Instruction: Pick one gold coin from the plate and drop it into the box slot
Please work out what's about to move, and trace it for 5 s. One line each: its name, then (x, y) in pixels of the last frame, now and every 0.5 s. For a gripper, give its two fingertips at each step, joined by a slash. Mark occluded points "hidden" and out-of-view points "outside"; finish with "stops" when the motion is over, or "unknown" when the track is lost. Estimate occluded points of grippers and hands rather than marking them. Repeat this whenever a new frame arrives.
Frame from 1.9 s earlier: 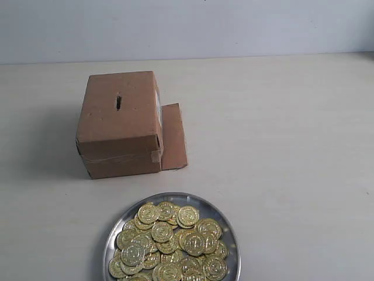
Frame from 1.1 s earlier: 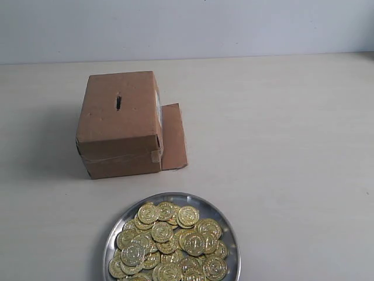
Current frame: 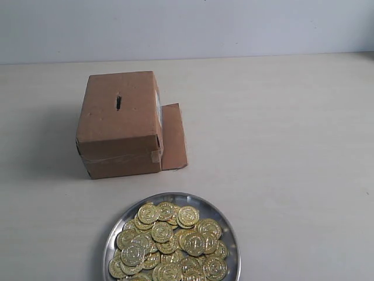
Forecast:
robot's right gripper: outside outside outside (320, 177)/(320, 176) (269, 139)/(269, 139) (268, 135)/(268, 135) (278, 151)/(278, 151) (269, 193)/(269, 193) (238, 236)/(238, 236) (176, 225)/(176, 225) (177, 256)/(178, 219)

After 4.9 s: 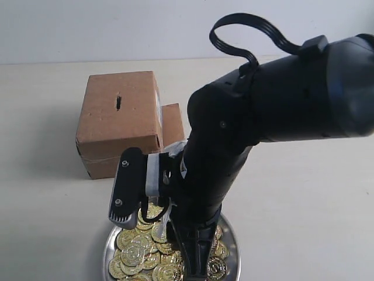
robot's right gripper: (177, 250)/(177, 222) (190, 246)/(187, 208) (198, 262)/(194, 225) (199, 258)/(195, 226) (200, 259)/(195, 227) (194, 258)/(190, 226) (192, 260)/(189, 230) (192, 259)/(190, 232) (192, 255)/(189, 227) (176, 252)/(176, 223) (168, 273)/(166, 240)

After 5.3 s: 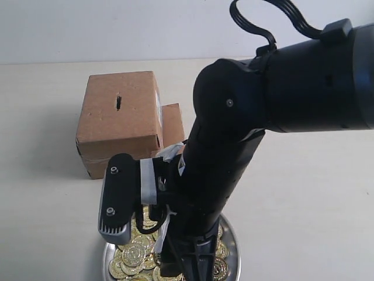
gold coin: (162, 258) (157, 255) (148, 235) (141, 211) (143, 203) (145, 196) (145, 193) (143, 191) (142, 188) (142, 188) (145, 190)
robot's left gripper: outside outside outside (45, 223)/(45, 223) (110, 218)/(110, 218) (125, 193)/(125, 193) (111, 205)/(134, 195) (118, 194)/(135, 184) (132, 192)/(151, 180) (144, 185)/(151, 179) (148, 182)/(149, 182)
robot's right gripper: (167, 276)/(165, 243) (162, 280)/(160, 246) (151, 256)/(149, 221) (144, 236)/(143, 198) (156, 229)/(153, 193) (150, 218)/(148, 182) (150, 216)/(148, 181) (144, 209)/(142, 171) stops

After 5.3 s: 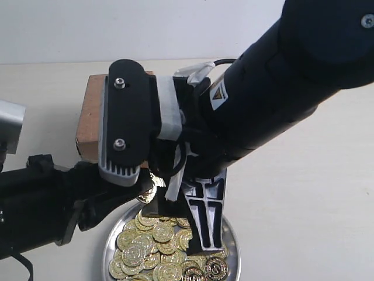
gold coin: (147, 191) (126, 130) (113, 93) hidden hidden hidden hidden hidden hidden hidden hidden
cardboard box with slot: (124, 125) (124, 125) (124, 125) (124, 125) (123, 125) (117, 125) stops
robot's left gripper: (151, 181)/(152, 181) (99, 100)/(100, 99) (112, 82)/(113, 82) (119, 96)/(120, 96) (122, 102)/(125, 101) (110, 98)/(140, 94) (108, 36)/(109, 36) outside outside stops
robot's right gripper: (147, 215)/(146, 162) (171, 180)/(171, 179) (180, 199)/(180, 199) (181, 202)/(181, 202) (181, 203)/(181, 202) (181, 203)/(181, 202) (169, 179)/(170, 179) outside outside outside outside

